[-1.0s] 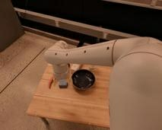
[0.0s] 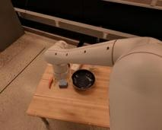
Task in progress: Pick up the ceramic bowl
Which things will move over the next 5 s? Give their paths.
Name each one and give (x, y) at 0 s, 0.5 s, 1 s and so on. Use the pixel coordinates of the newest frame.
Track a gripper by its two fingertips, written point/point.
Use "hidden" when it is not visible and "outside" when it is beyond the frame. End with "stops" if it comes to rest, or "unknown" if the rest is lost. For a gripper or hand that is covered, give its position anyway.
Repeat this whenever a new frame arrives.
robot's right gripper: (56, 86)/(72, 84) (56, 86)/(72, 84) (56, 86)/(72, 84) (56, 86)/(72, 84) (57, 86)/(72, 84) (58, 81)/(74, 80) (61, 82)/(76, 82) (62, 80)/(77, 79) (67, 76)/(80, 76) (68, 81)/(80, 80) (70, 83)/(80, 82)

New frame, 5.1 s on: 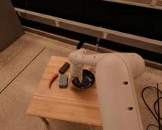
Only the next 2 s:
black ceramic bowl: (83, 80) (85, 80) (86, 79) (84, 77) (81, 76)
robot's right gripper: (71, 83)/(79, 82) (74, 84)/(75, 84) (74, 80)/(75, 80) (72, 76)/(73, 76) (71, 74)/(72, 74)

